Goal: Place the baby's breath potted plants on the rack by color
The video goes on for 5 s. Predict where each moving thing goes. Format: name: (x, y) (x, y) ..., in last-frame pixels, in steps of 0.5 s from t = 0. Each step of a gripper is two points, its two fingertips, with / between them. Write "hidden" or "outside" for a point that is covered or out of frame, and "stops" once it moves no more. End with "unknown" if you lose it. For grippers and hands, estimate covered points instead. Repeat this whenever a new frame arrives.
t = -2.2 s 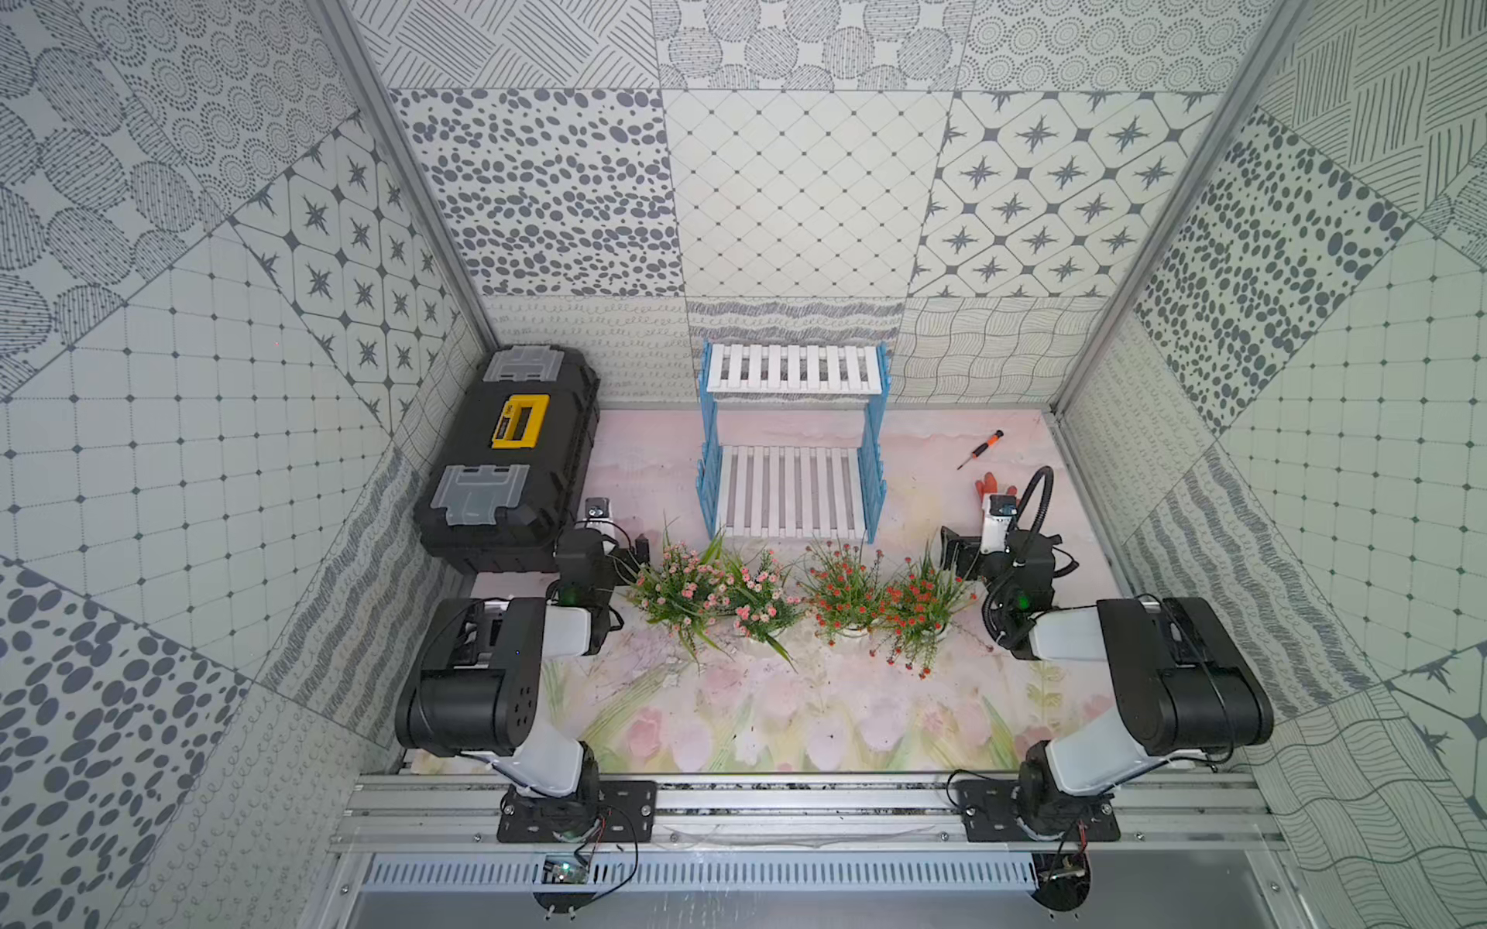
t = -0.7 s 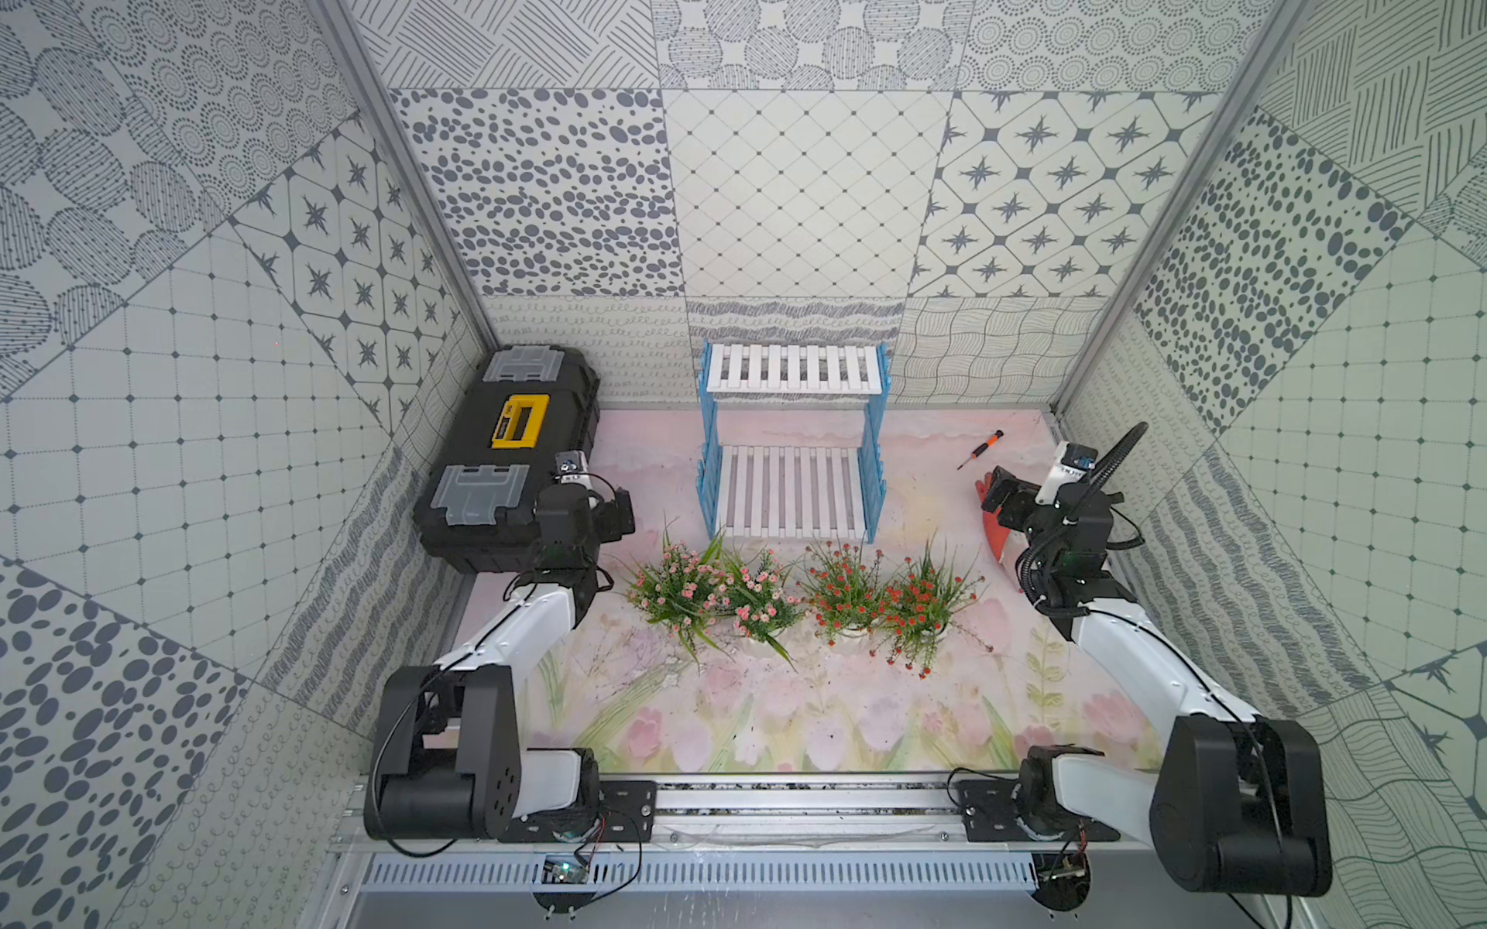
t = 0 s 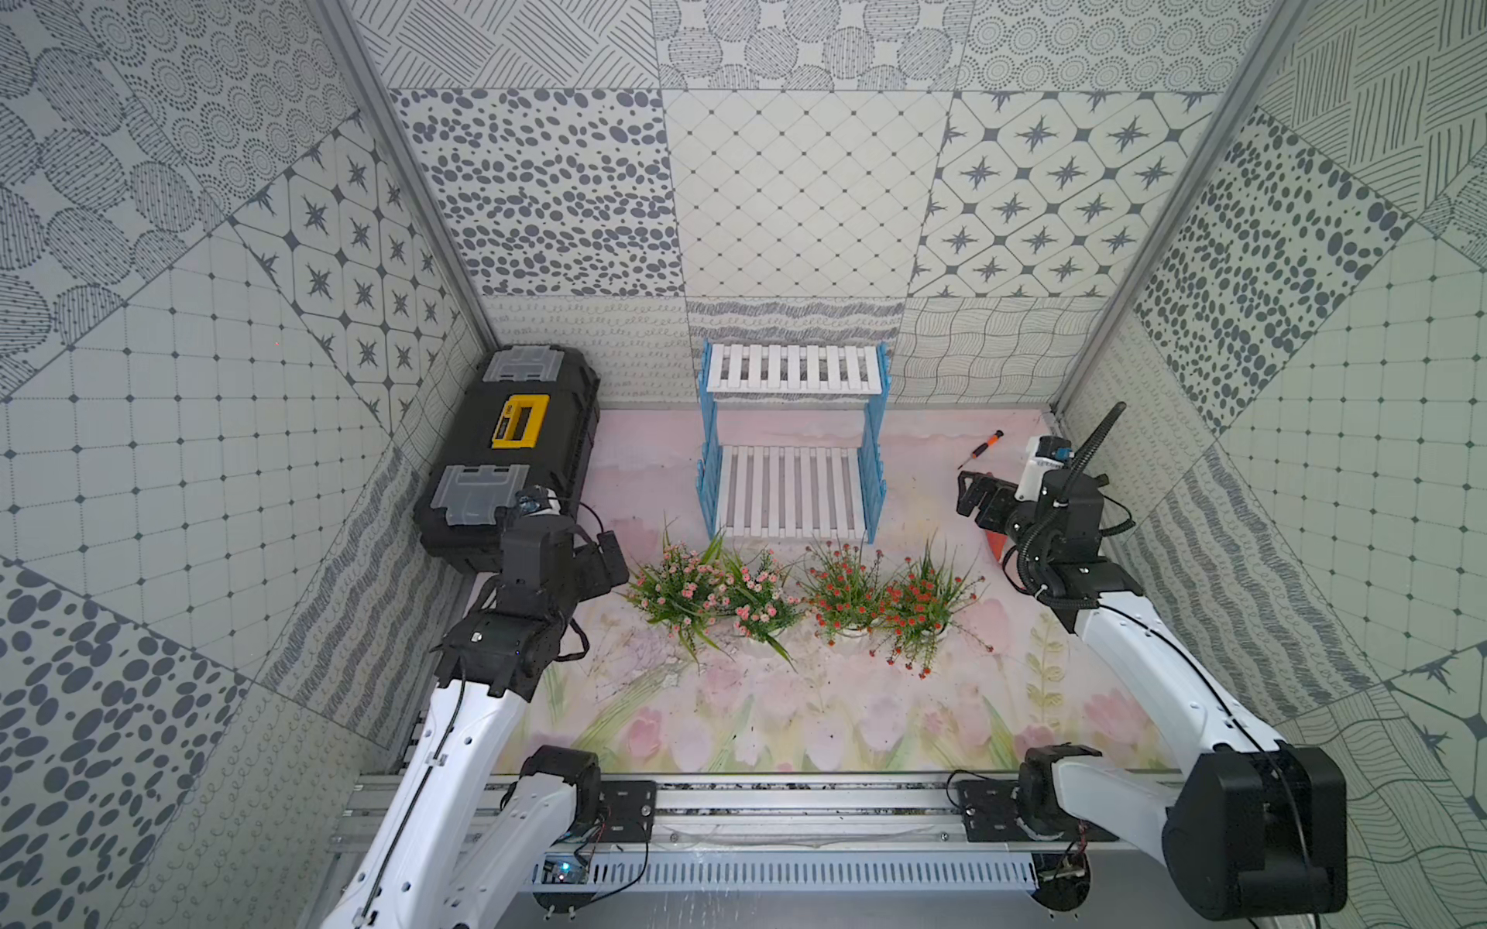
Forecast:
robot's left gripper: (547, 562)/(613, 542) (590, 642)/(654, 618) (634, 685)/(698, 683) (648, 652)/(709, 662) (657, 632)/(716, 647) (658, 614)/(716, 627) (662, 603)/(716, 616) (666, 593)/(715, 603) (667, 590)/(715, 599) (663, 588)/(712, 596) (663, 556)/(699, 560)
robot's right gripper: (961, 475)/(1013, 490) (956, 465)/(1007, 482) (943, 472)/(992, 488) (939, 475)/(988, 491) stops

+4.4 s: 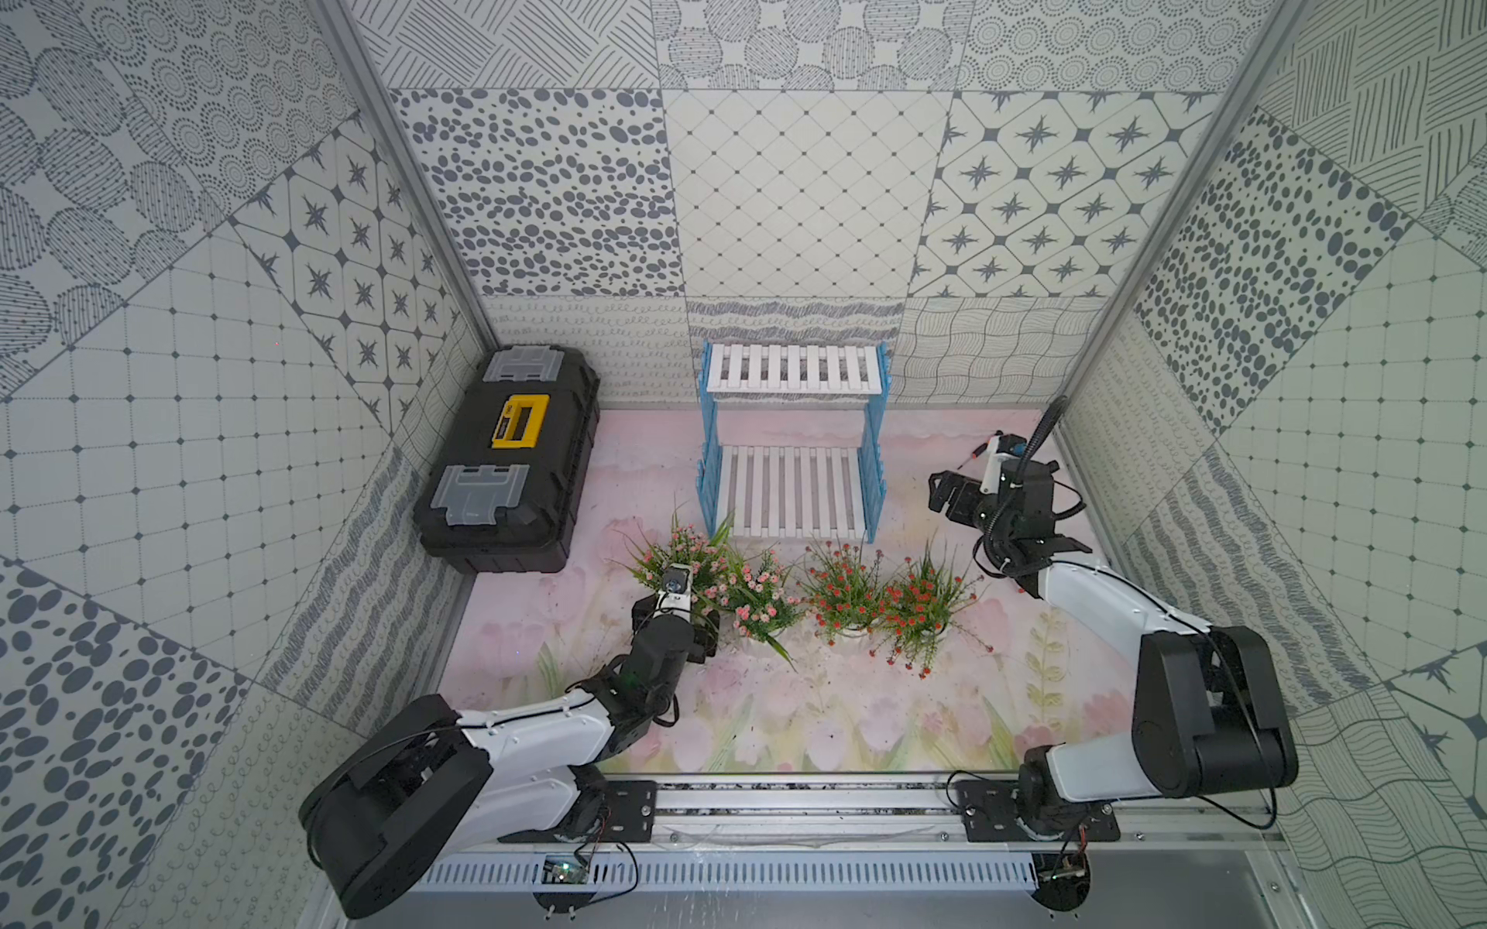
pink baby's breath in white pot: (685, 583) (688, 577) (690, 570) (693, 562) (696, 560) (699, 561) (699, 570) (699, 576) (697, 573) (686, 550) (671, 490)
robot's left gripper: (663, 592)/(712, 600) (666, 557)/(701, 561) (650, 557)/(708, 562) (648, 539)/(710, 543) (661, 564)/(718, 574) (674, 568)/(726, 583) (672, 584)/(721, 600) (672, 589)/(719, 605) (667, 588)/(714, 603) (649, 567)/(701, 580) (632, 514)/(691, 521)

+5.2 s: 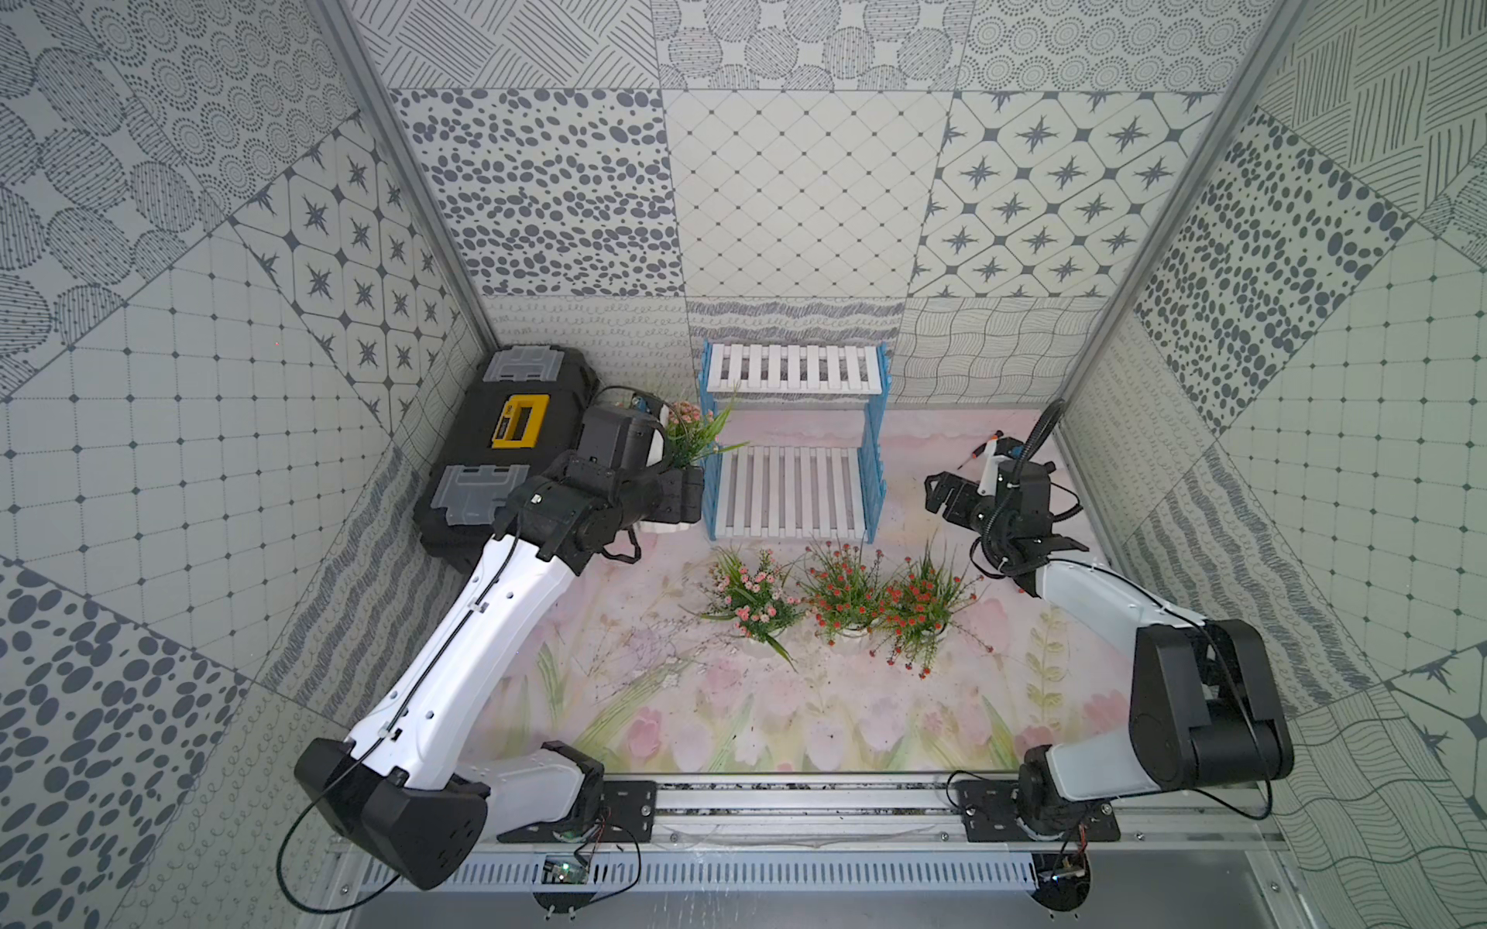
pink baby's breath in white pot: (674, 462) (737, 355) (781, 288) (771, 293) (765, 301) (758, 308) (752, 313) stops
robot's left gripper: (640, 478)/(701, 484) (706, 375)/(765, 386) (752, 308)/(808, 321) (746, 315)/(798, 327) (745, 317)/(797, 328) (737, 326)/(789, 337) (730, 329)/(782, 341) (723, 329)/(776, 340) stops

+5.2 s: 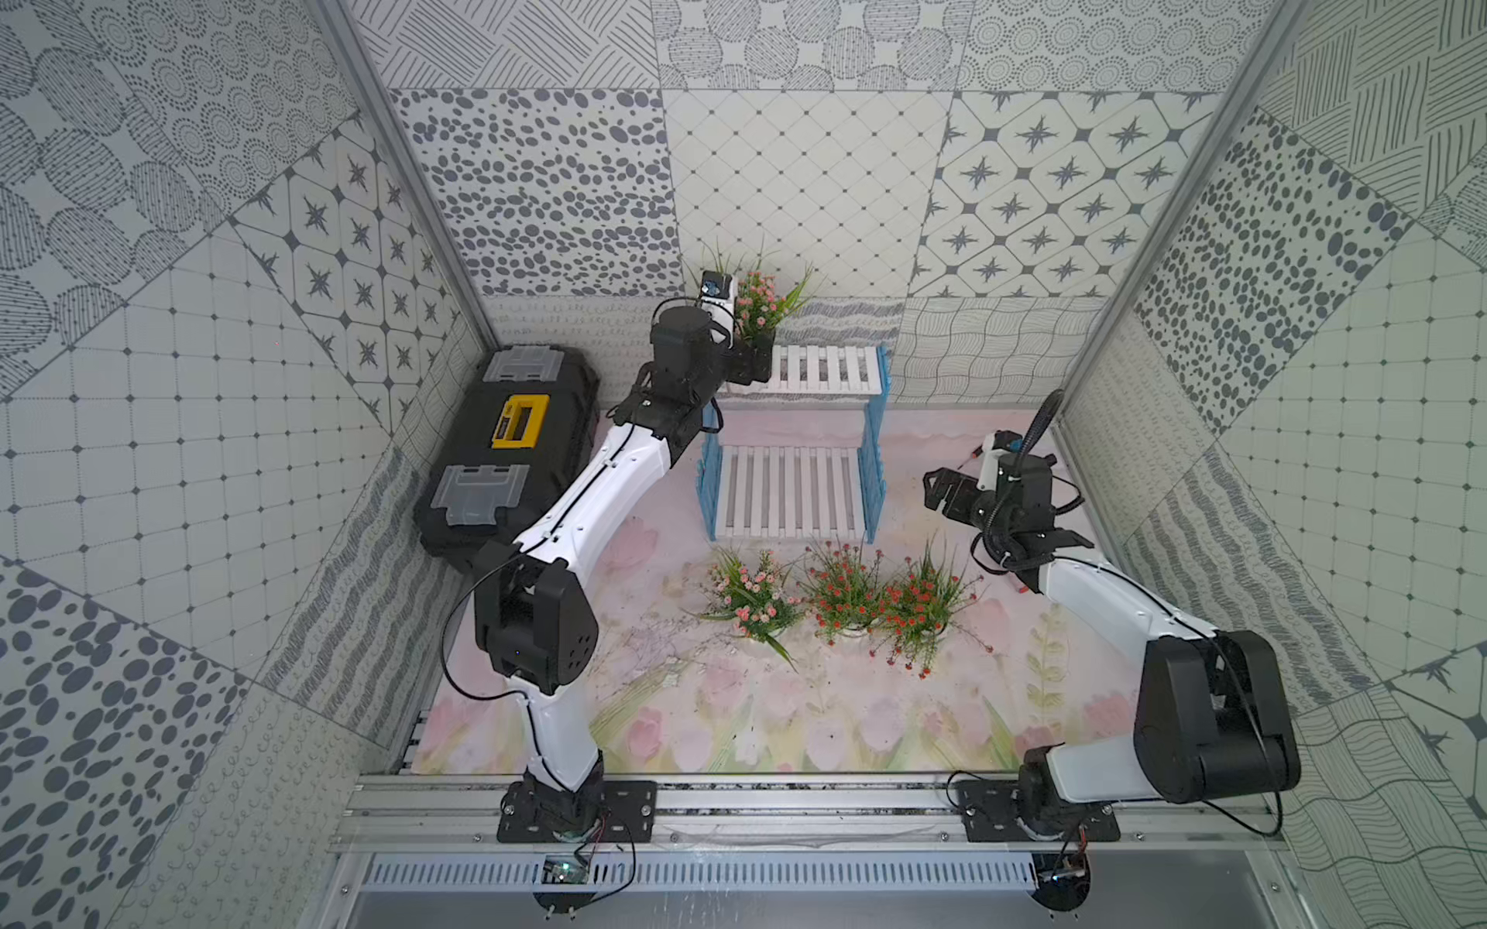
robot's left gripper: (716, 320)/(775, 332) (715, 324)/(773, 336) (727, 325)/(782, 338) (734, 319)/(787, 332) (727, 323)/(783, 337) (707, 367)/(764, 381) (688, 477)/(746, 497) (718, 600)/(769, 632) (712, 663)/(762, 689) (723, 656)/(772, 683) (741, 629)/(788, 658)
robot's right gripper: (924, 477)/(971, 492) (927, 473)/(974, 489) (928, 473)/(975, 488) (929, 473)/(976, 488) (928, 474)/(975, 490) (928, 474)/(975, 490) (931, 459)/(979, 475) (931, 439)/(979, 454) stops

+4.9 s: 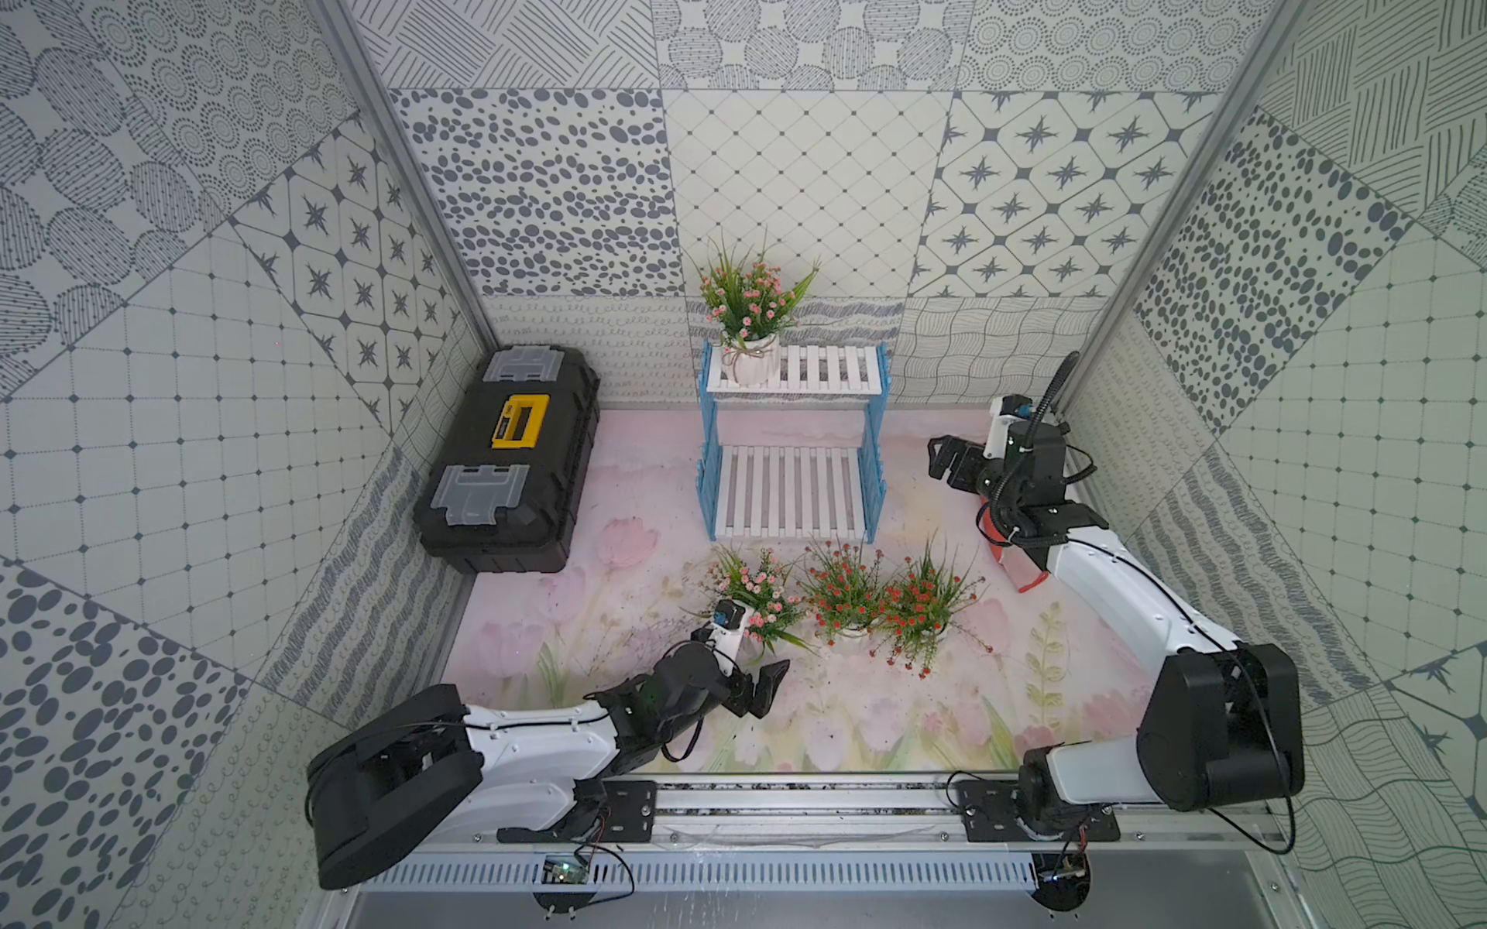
pink baby's breath in white pot: (753, 599) (762, 590) (766, 590) (767, 586) (767, 581) (763, 581) (765, 540) (789, 479) (827, 396) (846, 329) (840, 306)
robot's left gripper: (739, 633)/(787, 663) (751, 608)/(799, 637) (759, 588)/(806, 617) (767, 578)/(811, 606) (768, 572)/(809, 600) (763, 574)/(804, 602) (762, 537)/(806, 568) (783, 474)/(832, 506) (814, 392)/(865, 420) (825, 334)/(876, 359) (824, 313)/(873, 335)

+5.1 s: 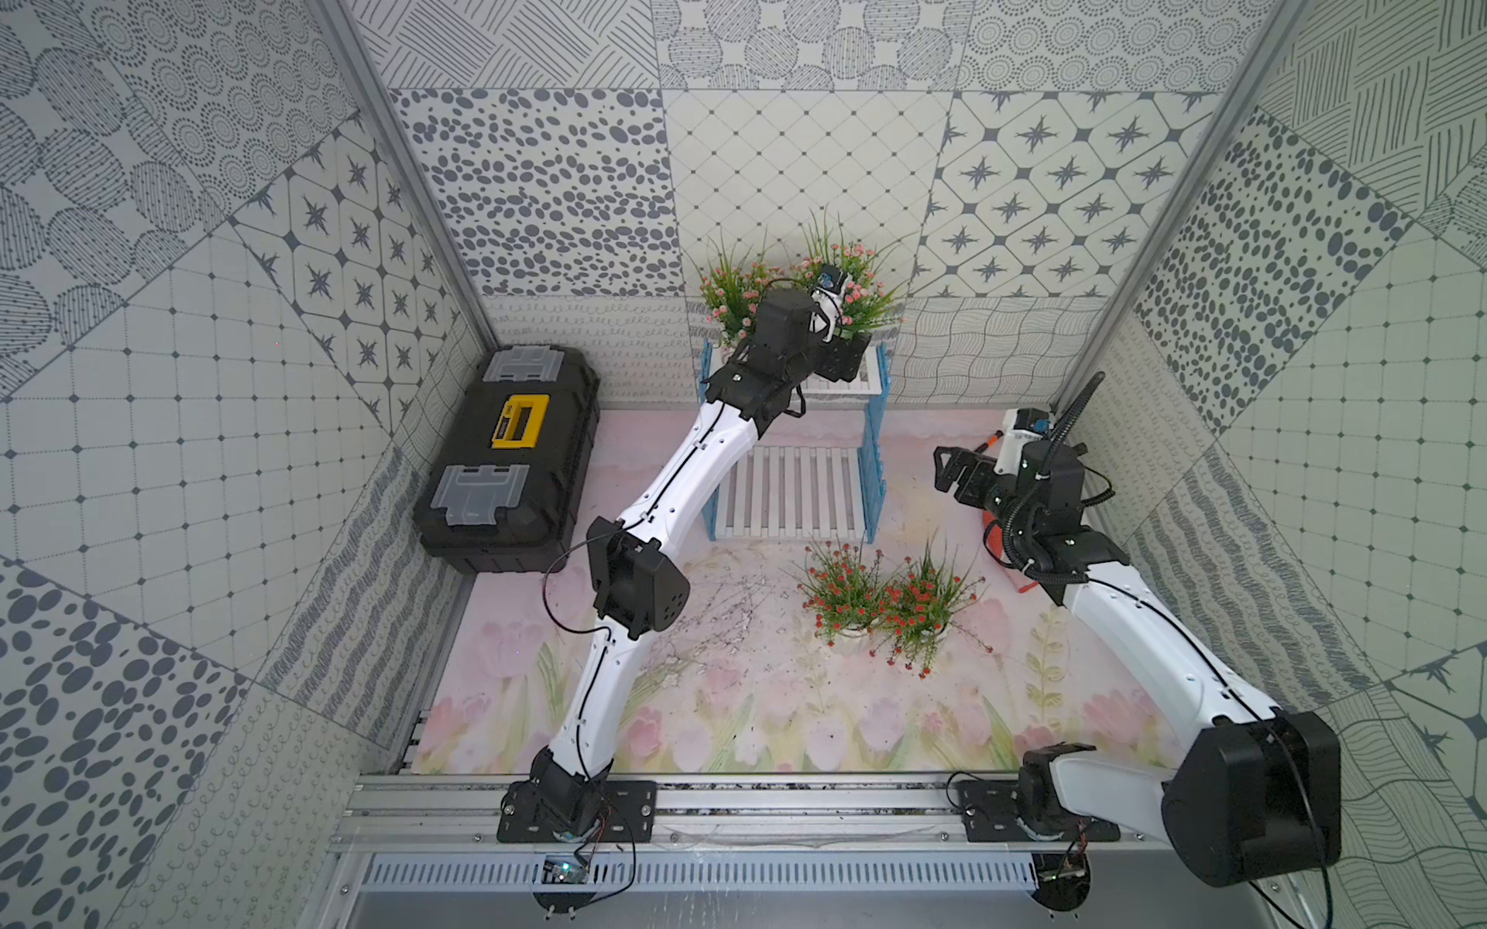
robot's left gripper: (823, 315)/(872, 336) (822, 320)/(869, 340) (821, 320)/(871, 339) (821, 314)/(873, 335) (819, 305)/(873, 327) (819, 300)/(875, 324) (803, 286)/(864, 313) (746, 437)/(802, 465) (714, 517)/(770, 542) (698, 520)/(755, 543) (694, 519)/(752, 541)
robot's right gripper: (936, 451)/(986, 466) (936, 452)/(986, 468) (936, 453)/(986, 469) (935, 455)/(985, 470) (937, 455)/(988, 470) (940, 454)/(992, 469) (941, 455)/(993, 470) (924, 475)/(984, 479) (900, 575)/(963, 565) (871, 664)/(938, 657) (912, 684)/(971, 700)

